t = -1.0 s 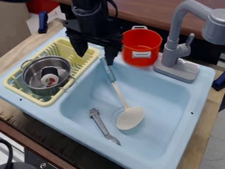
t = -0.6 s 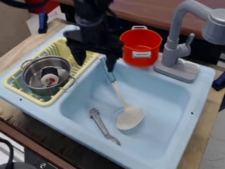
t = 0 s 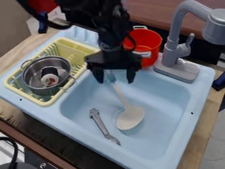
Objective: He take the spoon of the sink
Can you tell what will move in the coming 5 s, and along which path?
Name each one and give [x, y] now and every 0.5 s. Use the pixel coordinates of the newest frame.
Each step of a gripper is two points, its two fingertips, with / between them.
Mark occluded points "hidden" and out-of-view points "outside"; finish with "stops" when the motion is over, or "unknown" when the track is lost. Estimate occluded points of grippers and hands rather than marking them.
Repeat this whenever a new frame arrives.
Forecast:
white skimmer spoon with teal handle: [122, 99] [122, 100] [123, 100] [116, 105] [115, 104] [120, 106] [141, 110] [159, 119] [161, 127] [155, 130] [151, 133]
gray toy utensil: [103, 127] [103, 127] [103, 127] [100, 128] stops
black robot gripper: [101, 83]/[130, 83] [107, 88]/[134, 86] [110, 89]/[132, 88] [110, 95]/[120, 94] [109, 96]/[116, 95] [112, 97]/[119, 95] [127, 101]/[134, 97] [144, 109]/[150, 105] [148, 118]/[155, 114] [147, 128]/[154, 124] [141, 132]/[154, 128]

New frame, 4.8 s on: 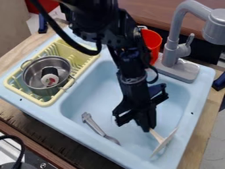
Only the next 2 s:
white skimmer spoon with teal handle: [153, 133] [149, 135] [146, 136] stops
black robot gripper: [146, 132]/[153, 128] [132, 133]/[156, 127] [114, 123]/[148, 116] [96, 103]/[128, 100] [86, 67]/[116, 71]

